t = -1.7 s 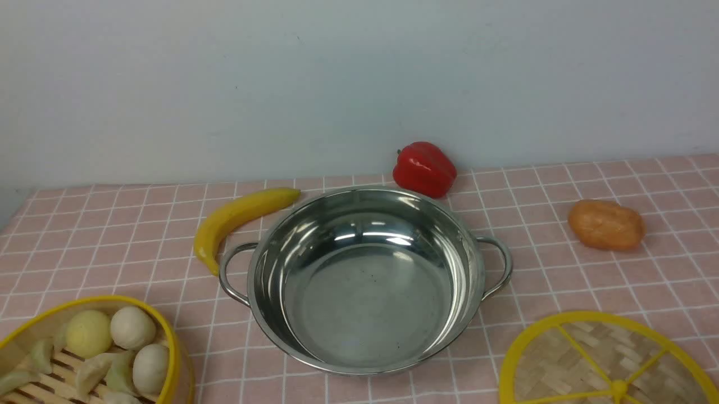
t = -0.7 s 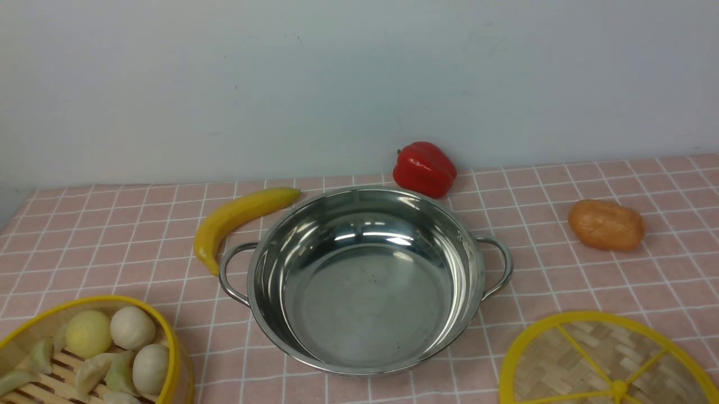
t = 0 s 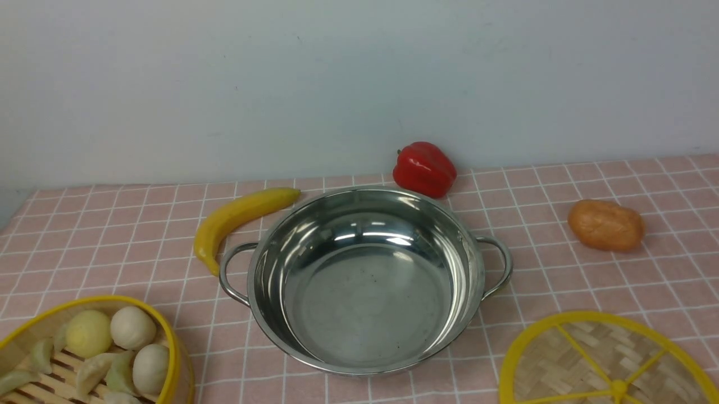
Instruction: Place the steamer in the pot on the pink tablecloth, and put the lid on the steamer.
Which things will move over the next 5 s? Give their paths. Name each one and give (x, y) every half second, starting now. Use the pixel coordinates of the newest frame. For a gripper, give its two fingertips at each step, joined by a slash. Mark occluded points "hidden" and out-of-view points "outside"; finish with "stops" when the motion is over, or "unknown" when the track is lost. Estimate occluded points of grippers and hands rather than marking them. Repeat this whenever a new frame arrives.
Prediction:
robot's left gripper: outside outside outside outside outside outside outside outside/(21, 391) outside outside outside

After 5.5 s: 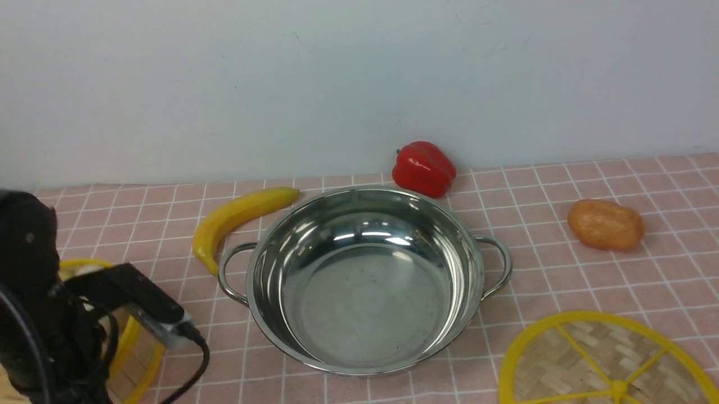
bamboo steamer basket with dumplings: (65, 342) (185, 312) (305, 282) (356, 274) (361, 280) stops
robot's left gripper: outside (192, 244)/(194, 251) (351, 311)/(351, 318) (371, 328)/(372, 335) (360, 322)/(364, 350) (339, 184)/(351, 212) outside outside outside outside outside
robot's right gripper: outside outside outside outside outside outside outside outside outside (626, 382)/(649, 372) (614, 393)/(628, 386)

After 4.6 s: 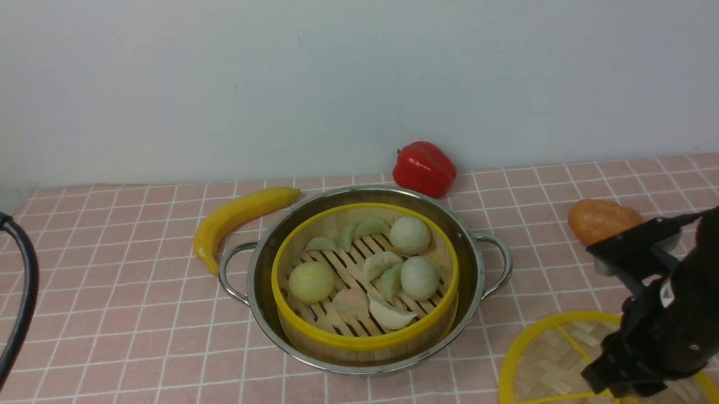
woven bamboo lid with yellow rim: (616, 392) (616, 392) (546, 245) (388, 220) (375, 232) (369, 245) (363, 257) (361, 253) (363, 258) (367, 270) (367, 270)
robot's right gripper: (616, 382)/(638, 372) (616, 391)/(629, 385) (569, 219)/(583, 212) (394, 194)/(402, 182) (376, 208)/(383, 197) (371, 227)/(378, 216) (365, 231)/(371, 220) (364, 228)/(370, 217) (361, 231)/(371, 212) (360, 234)/(372, 213) (362, 243)/(369, 231)

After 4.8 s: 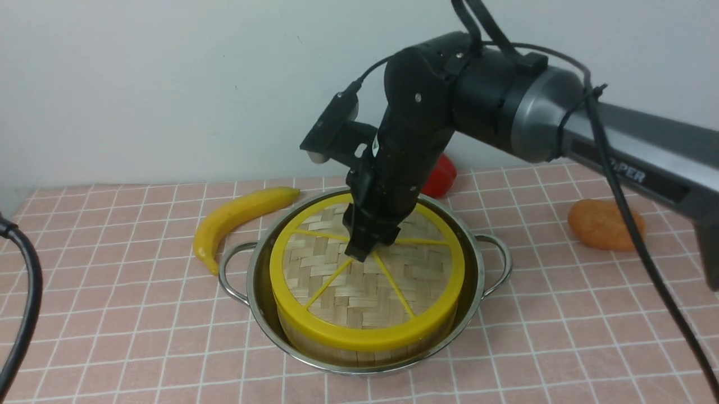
robot's right gripper: (359, 246)/(371, 226) (362, 242)/(368, 232) (360, 239)/(366, 228) (347, 214)/(364, 191) (360, 33)/(361, 33) outside (470, 64)/(473, 63) outside outside outside outside

